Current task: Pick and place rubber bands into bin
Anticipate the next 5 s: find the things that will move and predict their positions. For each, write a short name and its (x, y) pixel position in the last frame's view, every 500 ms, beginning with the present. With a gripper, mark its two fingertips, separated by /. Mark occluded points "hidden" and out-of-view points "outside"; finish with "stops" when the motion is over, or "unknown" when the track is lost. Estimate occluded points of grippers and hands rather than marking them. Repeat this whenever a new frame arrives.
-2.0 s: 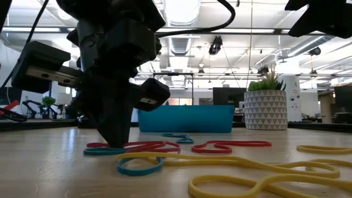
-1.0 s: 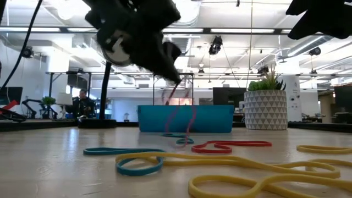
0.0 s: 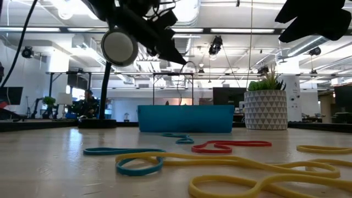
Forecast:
robot's left gripper: (184, 62)/(184, 62) (174, 84)/(174, 84) (167, 94)/(167, 94) (182, 83)/(182, 83) (179, 54)/(179, 54) (177, 105)/(176, 105) (195, 109)/(185, 111) (191, 136)/(181, 140) (176, 149)/(165, 151) (153, 155)/(140, 155) (164, 155)/(154, 156)
robot's right gripper: (277, 25)/(279, 41) (275, 26)/(278, 42) (275, 26)/(278, 42) (272, 31)/(276, 46) (274, 48)/(278, 59) (268, 56)/(273, 65) (265, 50)/(271, 62) stops

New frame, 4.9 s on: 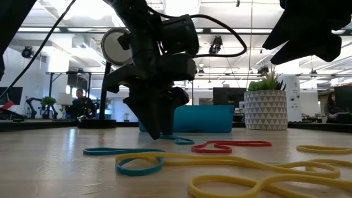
teal rubber band: (176, 139) (175, 139) (176, 139) (179, 126) (193, 88) (203, 62) (198, 74) (196, 90) (195, 102) hidden hidden
robot's left gripper: (160, 156)/(149, 157) (169, 155)/(163, 156) (168, 154)/(168, 154) (180, 123)/(180, 123) (203, 62)/(203, 62) (203, 29)/(203, 29) (192, 57)/(192, 57) (191, 83)/(191, 83) (193, 82)/(193, 82) (195, 81)/(195, 81) (183, 78)/(182, 75)
robot's right gripper: (264, 51)/(270, 63) (264, 51)/(270, 64) (264, 51)/(270, 64) (264, 51)/(270, 64) (264, 51)/(270, 63) (264, 51)/(270, 63) (261, 50)/(268, 62) (262, 51)/(268, 63) (262, 51)/(268, 63) (262, 51)/(268, 63) (301, 57)/(299, 73)

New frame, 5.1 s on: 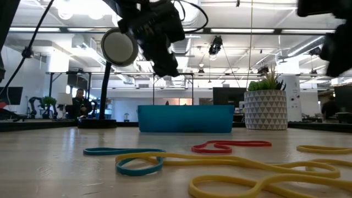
yellow rubber band: (331, 150) (331, 150) (330, 150) (330, 150) (330, 150) (330, 150) (329, 150) (329, 151) (331, 149) (341, 146) (340, 142)
robot's left gripper: (177, 76)/(176, 72) (162, 68)/(158, 61) (112, 93)/(108, 86) (72, 105)/(68, 98) (73, 108)/(71, 101) (81, 108)/(79, 102) (80, 110)/(78, 104) (82, 109)/(81, 102) (83, 109)/(82, 103) (90, 104)/(89, 98) (98, 98)/(97, 91)
robot's right gripper: (334, 57)/(325, 76) outside outside outside outside outside outside outside outside outside outside

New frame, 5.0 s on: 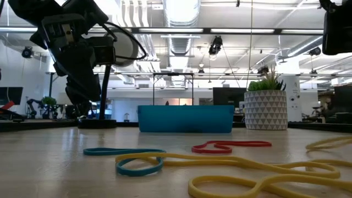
yellow rubber band: (340, 142) (319, 117) (291, 98) (231, 69) (205, 76) (179, 84) (193, 91) (191, 102) hidden hidden hidden
robot's left gripper: (98, 98)/(97, 91) (101, 96)/(99, 89) (104, 93)/(103, 86) (105, 93)/(103, 86) (116, 81)/(114, 74) (116, 82)/(113, 74) (125, 75)/(123, 68) (137, 70)/(136, 62) (142, 74)/(143, 69) (145, 69)/(145, 64) (145, 70)/(144, 62)
robot's right gripper: outside (334, 109)/(334, 109) (277, 79)/(277, 79) (217, 55)/(217, 55) (174, 46)/(174, 46) (182, 71)/(182, 71) (191, 79)/(191, 79) (194, 90)/(194, 90) (194, 91)/(195, 91) (190, 86)/(192, 90) (195, 67)/(191, 77)

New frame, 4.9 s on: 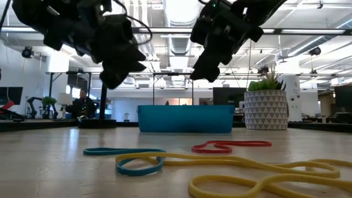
yellow rubber band: (227, 164) (227, 164) (227, 164) (227, 164) (227, 164) (227, 163) (228, 161) (227, 127) (223, 46) (213, 40) (202, 52)
teal rubber band: (128, 160) (128, 160) (128, 160) (128, 160) (128, 160) (129, 159) (132, 158) (142, 156) (160, 152) (160, 153) (156, 156)
robot's left gripper: (146, 65)/(146, 58) (122, 95)/(117, 84) (115, 38)/(105, 23) (135, 6)/outside (134, 8)/outside (133, 9)/outside (129, 18)/(124, 6) (129, 18)/(124, 6) (129, 19)/(124, 7) (129, 19)/(124, 7) (133, 17)/(128, 5)
robot's right gripper: (194, 70)/(191, 78) (203, 64)/(206, 79) (233, 19)/(228, 39) (222, 60)/(216, 74) (173, 128)/(173, 128) (181, 164)/(179, 159) (194, 174)/(194, 174) (181, 88)/(181, 88) outside (193, 10)/(193, 10) (183, 25)/(183, 25)

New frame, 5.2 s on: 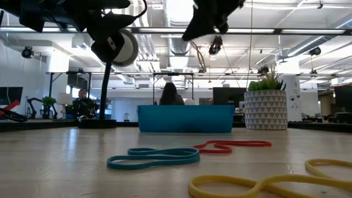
yellow rubber band: (198, 57) (200, 76) (201, 95) (198, 101) hidden hidden hidden hidden hidden hidden hidden
robot's left gripper: (135, 17)/(130, 5) (138, 12)/outside (139, 14)/(136, 2) (140, 15)/(136, 3) (140, 15)/(136, 3) (136, 49)/(129, 38) (154, 78)/(145, 71) (172, 109)/(162, 103) (193, 136)/(184, 132) (200, 148)/(192, 147) (197, 165)/(189, 165)
robot's right gripper: (184, 39)/(184, 39) (186, 62)/(186, 62) (196, 82)/(196, 82) (197, 87)/(197, 87) (192, 84)/(195, 87) (192, 54)/(191, 60) (232, 5)/(229, 14) outside outside outside outside

